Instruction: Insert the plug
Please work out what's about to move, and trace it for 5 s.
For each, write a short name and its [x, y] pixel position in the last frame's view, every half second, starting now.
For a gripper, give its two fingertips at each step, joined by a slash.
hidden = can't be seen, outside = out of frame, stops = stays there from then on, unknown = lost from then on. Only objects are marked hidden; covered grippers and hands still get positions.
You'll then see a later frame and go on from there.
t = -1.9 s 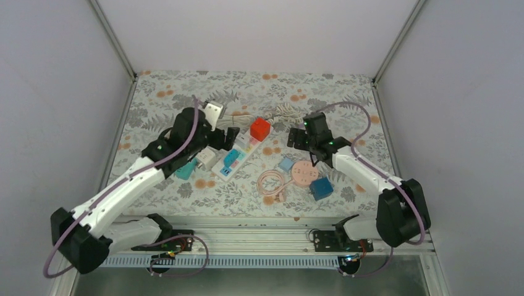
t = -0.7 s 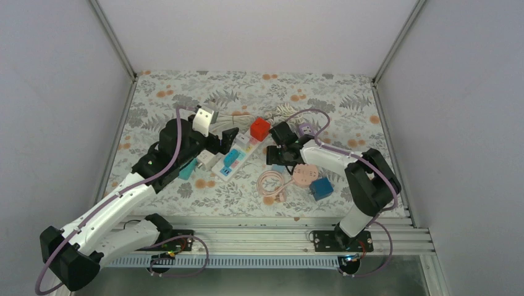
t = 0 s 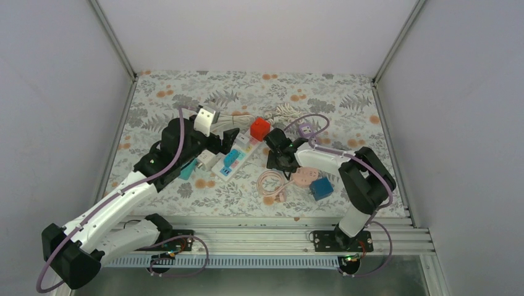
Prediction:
small light blue plug: hidden hidden hidden [258, 129] [255, 132] [252, 122] [247, 109] [243, 98] [245, 93] [251, 86] [284, 84]
robot's left gripper: [215, 117]/[238, 130] [215, 118]/[238, 129] [223, 115]/[242, 120] [246, 126]/[254, 128] [249, 133]/[252, 134] [246, 123]/[249, 125] [239, 99]/[242, 100] [238, 98]/[240, 99] [238, 99]/[240, 99] [227, 99]/[238, 100] [188, 97]/[212, 98]
robot's right gripper: [271, 163]/[286, 165] [271, 159]/[282, 160] [257, 126]/[267, 121] [248, 135]/[255, 123] [245, 137]/[252, 126] [250, 130]/[267, 113] [251, 112]/[254, 111] [247, 103]/[245, 106] [244, 100]/[241, 102] [248, 100]/[248, 100] [289, 91]/[295, 90]

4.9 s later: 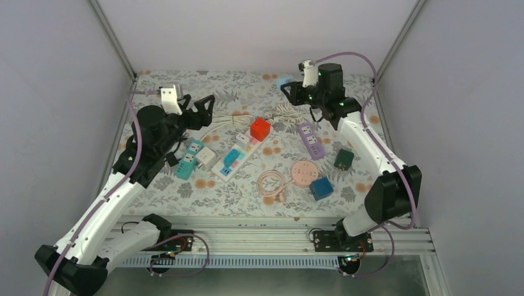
small light blue plug: [284, 84] hidden hidden hidden hidden hidden hidden hidden hidden hidden [307, 116]
purple power strip: [311, 141] [311, 141] [311, 141] [311, 141] [311, 141] [311, 141] [309, 139] [305, 135] stops
robot's left gripper: [190, 96]/[213, 97] [188, 101]/[214, 101] [188, 101]/[213, 102] [188, 102]/[213, 102] stops
robot's right gripper: [283, 87]/[288, 86] [312, 116]/[317, 115] [311, 124]/[317, 123] [312, 128]/[318, 127] [311, 128]/[316, 126] [310, 129]/[315, 127] [307, 126]/[312, 125] [304, 121]/[310, 121] [305, 118]/[311, 119] [300, 108]/[319, 111] [318, 131]/[337, 140]

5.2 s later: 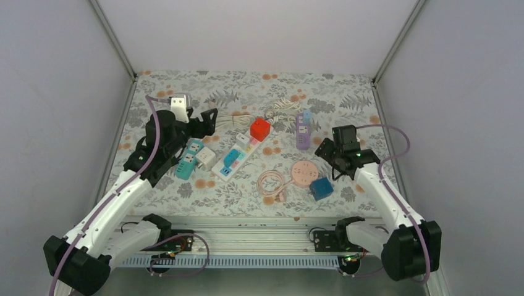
dark blue cube adapter: [321, 188] [321, 189] [320, 191] [317, 155] [304, 125] [296, 119] [289, 116] [279, 112] [276, 118] [278, 127] [279, 130]
robot's left gripper: [192, 109]/[216, 110] [195, 116]/[217, 116] [195, 116]/[217, 116] [221, 118]/[242, 125] [275, 126]/[292, 136] [289, 124]/[308, 134] [286, 122]/[304, 129] [281, 122]/[292, 128] [273, 121]/[277, 127] [275, 130]/[273, 137] [276, 132]/[274, 139]
robot's right gripper: [321, 148]/[338, 161] [319, 170]/[339, 187] [316, 184]/[329, 196] [318, 144]/[330, 158] [303, 116]/[309, 129] [297, 112]/[301, 125] [295, 113]/[299, 126] [291, 113]/[299, 127] [284, 122]/[292, 120] [281, 133]/[281, 126] [280, 131]/[280, 126]

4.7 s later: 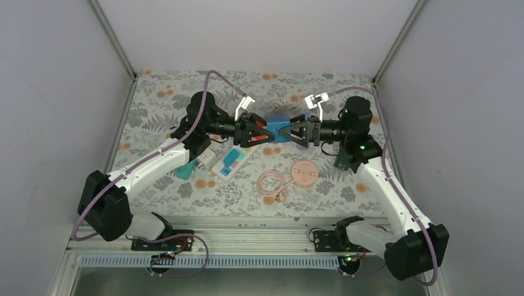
dark blue cube adapter: [278, 129] [281, 132] [291, 139] [301, 147] [307, 157] [307, 166] [304, 165] [303, 167] stops
robot's left gripper: [276, 131]/[274, 138] [275, 133]/[274, 139] [266, 117]/[275, 128] [203, 98]/[229, 104] [167, 107]/[199, 108] stops
robot's right gripper: [280, 132]/[279, 126] [280, 131]/[280, 127] [281, 125]/[285, 124] [296, 131]/[311, 136] [301, 158]/[318, 163] [300, 158]/[316, 164] [296, 160]/[312, 166] [296, 160]/[312, 167] [296, 161]/[311, 168] stops

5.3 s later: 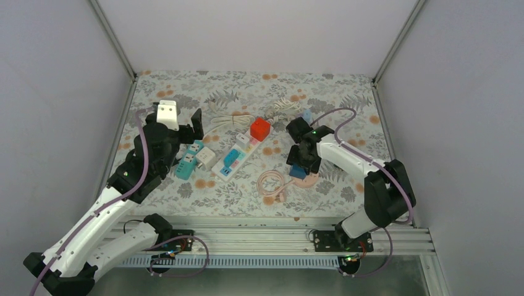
dark blue cube adapter: [299, 169] [297, 168] [290, 157] [286, 151] stops
dark green cube adapter: hidden hidden [344, 159] [344, 159] [344, 159] [344, 159] [343, 159] [338, 157] [319, 134] [307, 118] [303, 113]
round pink socket with cord: [305, 173] [305, 173] [297, 163] [293, 158] stops
robot's left gripper: [168, 108]/[200, 110] [168, 108]/[200, 110] [170, 108]/[202, 110] [170, 108]/[202, 110] [171, 108]/[203, 110] [178, 108]/[208, 111] [181, 108]/[211, 111] [184, 109]/[214, 112] [207, 110]/[234, 116] [259, 117]/[280, 131] [288, 106]/[309, 123]
robot's right gripper: [292, 165]/[308, 170] [291, 165]/[307, 169] [282, 150]/[297, 155] [278, 146]/[295, 152] [285, 125]/[307, 135] [334, 130]/[355, 146] [338, 150]/[353, 163] [335, 152]/[347, 161] [318, 126]/[324, 137] [306, 111]/[305, 123] [305, 105]/[302, 118]

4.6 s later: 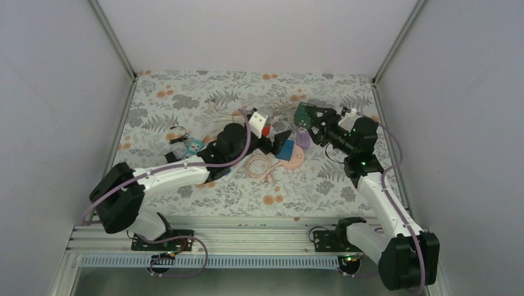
dark green cube adapter: [305, 115] [302, 112] [304, 113] [298, 121] [291, 131] [286, 136] [290, 131] [295, 125] [299, 120] [305, 137] [309, 149]
robot's left gripper: [270, 116]/[290, 131] [293, 104]/[314, 121] [300, 105]/[317, 117] [296, 112]/[309, 130] [294, 122]/[295, 145] [293, 127]/[291, 151] [294, 125]/[290, 151] [288, 114]/[288, 147] [234, 100]/[257, 124] [160, 92]/[197, 94] [145, 99]/[182, 97]
robot's right gripper: [306, 109]/[304, 121] [305, 105]/[302, 118] [305, 106]/[302, 120] [301, 104]/[301, 121] [292, 125]/[294, 128] [291, 131]/[291, 136] [289, 133]/[287, 136] [287, 130]/[286, 133] [300, 116]/[308, 121] [312, 131]/[326, 137] [304, 147]/[318, 152]

